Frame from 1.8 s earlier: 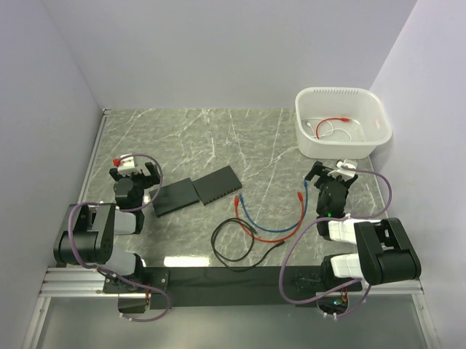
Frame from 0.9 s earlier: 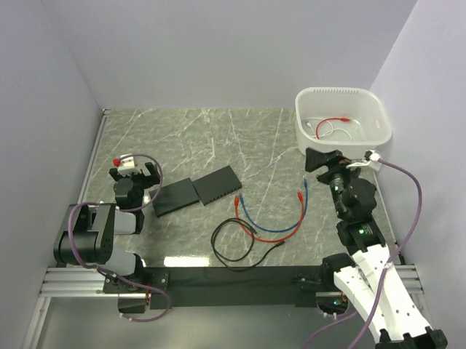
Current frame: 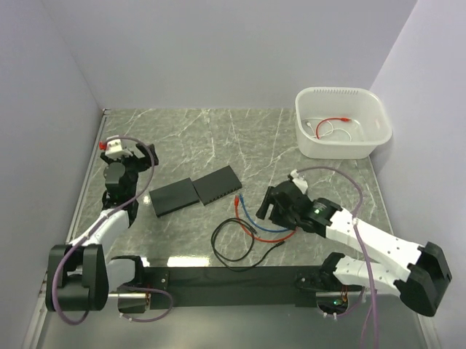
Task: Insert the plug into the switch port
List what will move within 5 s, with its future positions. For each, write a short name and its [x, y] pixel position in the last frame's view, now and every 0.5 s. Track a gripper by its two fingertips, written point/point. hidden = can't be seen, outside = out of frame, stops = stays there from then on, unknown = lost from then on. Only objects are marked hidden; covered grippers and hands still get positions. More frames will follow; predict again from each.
blue ethernet cable: [277, 214] [277, 214] [277, 214] [277, 214] [278, 214] [278, 213] [274, 216] [271, 220] [271, 219] [272, 218] [256, 220]
robot's left gripper: [128, 150]/[152, 144] [171, 158]/[192, 156] [154, 171]/[170, 162] [161, 174]/[177, 165] [162, 174]/[178, 166] [174, 171]/[194, 168] [212, 185]/[223, 191] [221, 197]/[228, 204] [234, 196]/[244, 199] [240, 196]/[241, 196] [219, 193]/[219, 193]
robot's right gripper: [258, 214]/[277, 221] [243, 193]/[260, 195] [244, 198]/[256, 199] [240, 198]/[251, 198] [242, 198]/[245, 198] [245, 192]/[245, 192] [236, 214]/[236, 214] [234, 210]/[234, 210] [238, 206]/[238, 206] [240, 205]/[240, 205] [240, 208]/[251, 197]

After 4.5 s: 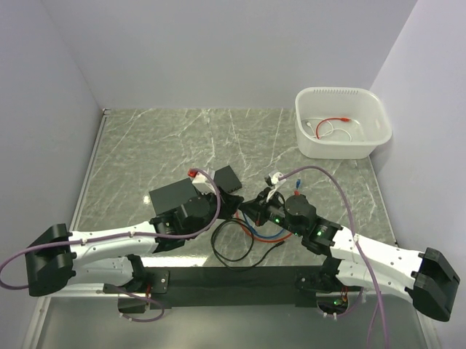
blue ethernet cable: [272, 218] [255, 220] [258, 225] [257, 225] [261, 222] [265, 219] [270, 216] [278, 218] [283, 220] [280, 218] [278, 216]
red ethernet cable: [269, 222] [264, 226] [255, 235] [256, 237] [256, 237] [256, 237] [256, 237] [261, 240] stops
robot's left gripper: [240, 196]/[241, 196] [218, 193]/[219, 193] [228, 210]/[229, 211] [227, 211]/[227, 212] [229, 211]/[229, 211] [229, 206]/[229, 207] [194, 183]/[212, 188] [180, 167]/[201, 164] [198, 150]/[214, 150] [207, 157]/[220, 158] [211, 165]/[223, 165]
robot's right gripper: [240, 205]/[240, 205] [240, 208]/[251, 197] [228, 230]/[227, 218] [227, 225]/[226, 216] [226, 221]/[227, 216] [227, 216]/[227, 216] [246, 193]/[246, 193] [253, 200]/[253, 200] [244, 197]/[244, 197] [243, 199]/[243, 199] [240, 196]/[240, 196]

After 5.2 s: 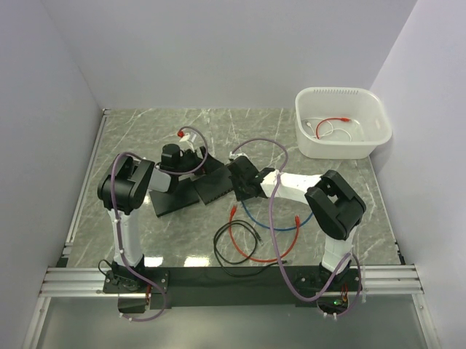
robot's left gripper: [212, 164]/[223, 164] [215, 161]/[226, 161] [221, 163]/[231, 165] [223, 166]/[230, 167] [224, 167]/[230, 169] [224, 167]/[229, 169] [226, 164]/[230, 167] [227, 163]/[231, 166] stops
robot's right gripper: [240, 196]/[240, 196] [240, 195]/[240, 195] [239, 195]/[239, 195] [239, 194]/[239, 194] [239, 194]/[239, 194] [240, 193]/[240, 193] [240, 191]/[240, 191] [241, 190]/[241, 190] [241, 191]/[241, 191] [241, 188]/[241, 188] [240, 186]/[240, 186]

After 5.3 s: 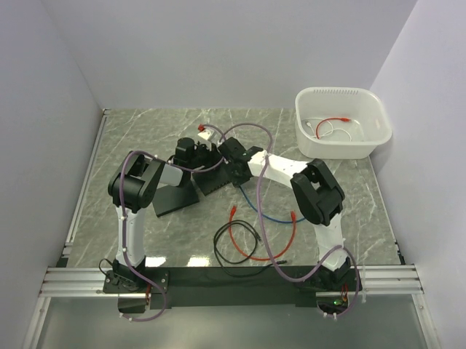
black network switch: [216, 175] [213, 170] [210, 165] [208, 158] [206, 150] [205, 147] [205, 147] [208, 154] [213, 166] [216, 176] [215, 178]
blue ethernet cable: [275, 208] [272, 202] [269, 196] [267, 185] [271, 176] [274, 175] [277, 177] [275, 186] [271, 200] [269, 209] [268, 208]
robot's left gripper: [225, 158]/[227, 159] [222, 155]/[224, 156] [219, 152]/[221, 153] [228, 159]/[228, 159] [232, 171]/[236, 174] [213, 132]/[223, 134] [190, 128]/[199, 125] [203, 141]/[210, 140] [215, 158]/[223, 157] [209, 162]/[216, 159] [206, 165]/[212, 162]
robot's right gripper: [239, 183]/[239, 183] [237, 180]/[237, 180] [233, 176]/[233, 176] [228, 162]/[228, 162] [232, 149]/[232, 149] [242, 143]/[242, 143] [245, 148]/[245, 148] [247, 154]/[247, 154] [230, 187]/[230, 187] [233, 197]/[233, 197] [231, 193]/[231, 193]

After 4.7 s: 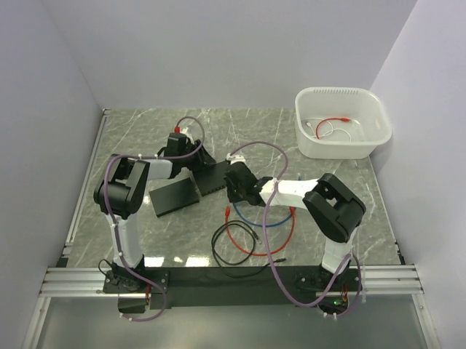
black network switch: [216, 178] [215, 178] [215, 178] [216, 177] [216, 176] [217, 174] [217, 172] [217, 168] [216, 164] [218, 167] [223, 174]
blue ethernet cable: [269, 209] [267, 207] [267, 207] [267, 207] [268, 206] [268, 204] [269, 201] [269, 197] [268, 192] [269, 192] [272, 196]
robot's left gripper: [208, 165]/[215, 162] [206, 164]/[212, 162] [213, 162]/[219, 160] [218, 163]/[223, 163] [219, 162]/[224, 163] [221, 160]/[225, 162] [221, 158]/[224, 159] [222, 155]/[225, 156] [219, 150]/[223, 152] [220, 150]/[223, 152] [224, 155]/[226, 156]
robot's right gripper: [231, 195]/[231, 195] [231, 193]/[231, 193] [231, 192]/[231, 192] [231, 191]/[231, 191] [233, 189]/[233, 189] [234, 186]/[234, 186] [234, 184]/[234, 184] [234, 180]/[234, 180] [231, 175]/[231, 175] [226, 173]/[233, 170] [228, 172]/[238, 168]

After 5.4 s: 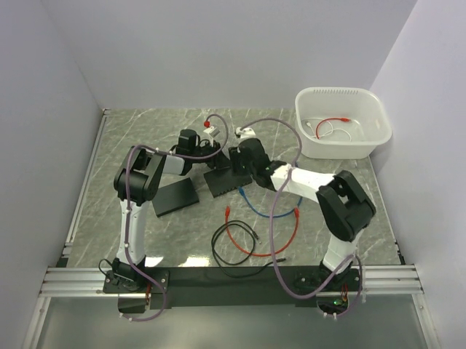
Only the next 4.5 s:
black network switch: [227, 180] [227, 180] [227, 180] [227, 180] [227, 180] [227, 180] [226, 179] [225, 177] [224, 173] [223, 171]
robot's left gripper: [232, 165]/[234, 166] [232, 165]/[234, 166] [232, 165]/[234, 166] [232, 165]/[233, 166] [232, 165]/[233, 166] [232, 165]/[233, 165] [232, 164]/[233, 164] [232, 162]/[232, 163] [230, 159]/[230, 159] [227, 155]/[228, 155]
robot's right gripper: [231, 166]/[241, 163] [236, 186]/[244, 184] [235, 194]/[243, 192] [238, 196]/[245, 195] [242, 197]/[244, 196] [242, 196]/[243, 196] [241, 195]/[242, 195] [241, 192]/[242, 192] [239, 188]/[240, 188] [238, 183]/[239, 182]

